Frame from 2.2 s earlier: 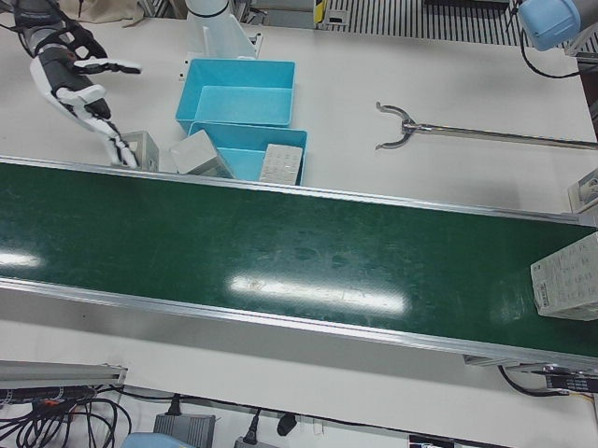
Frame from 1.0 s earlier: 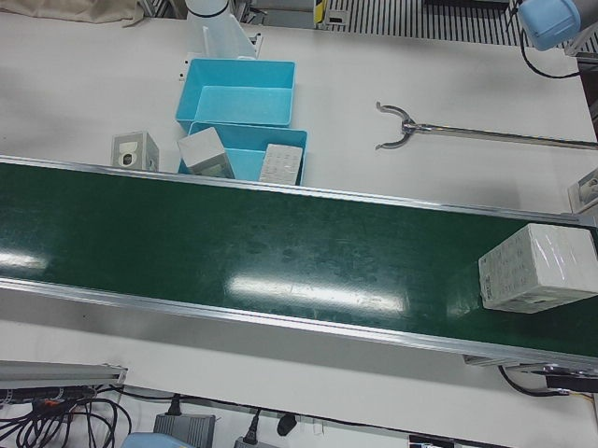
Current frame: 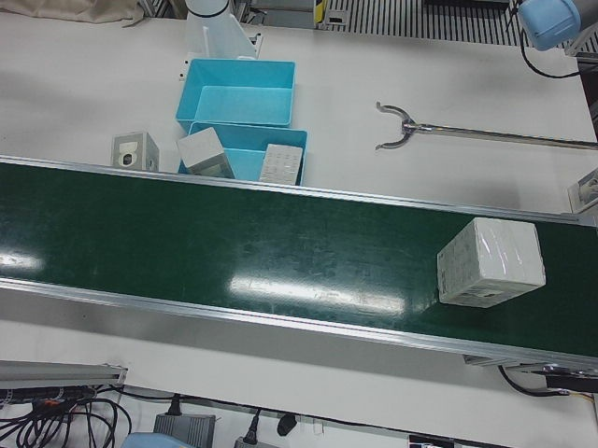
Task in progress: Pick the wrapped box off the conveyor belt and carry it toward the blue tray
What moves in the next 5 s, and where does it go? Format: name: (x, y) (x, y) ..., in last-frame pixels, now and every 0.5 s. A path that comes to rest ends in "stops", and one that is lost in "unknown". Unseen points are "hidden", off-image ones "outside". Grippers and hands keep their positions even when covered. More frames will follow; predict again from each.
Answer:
plastic-wrapped white box: (491, 262) (467, 260) (442, 256) (418, 253) (393, 250) (369, 247) (345, 244) (319, 241) (292, 239) (268, 236) (245, 234)

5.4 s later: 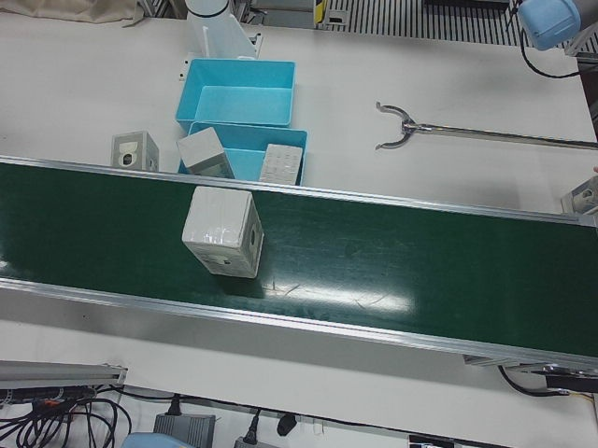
plastic-wrapped white box: (223, 231) (200, 229) (178, 226) (156, 223) (135, 221) (113, 218) (91, 215) (70, 213) (53, 211) (37, 208) (22, 206)

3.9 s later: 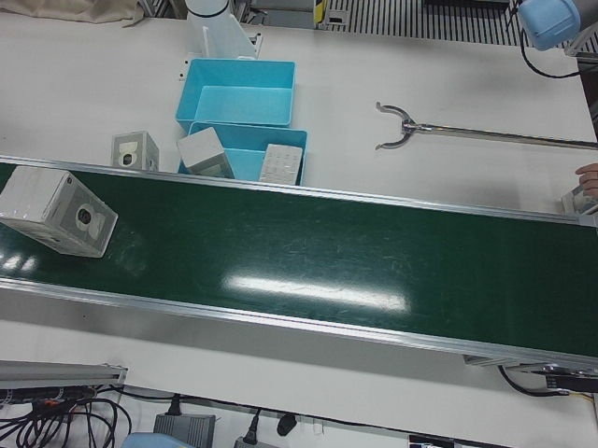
plastic-wrapped white box: (55, 211) (39, 209) (24, 207) (8, 204) (7, 210) (7, 214) (2, 207) hidden hidden hidden hidden

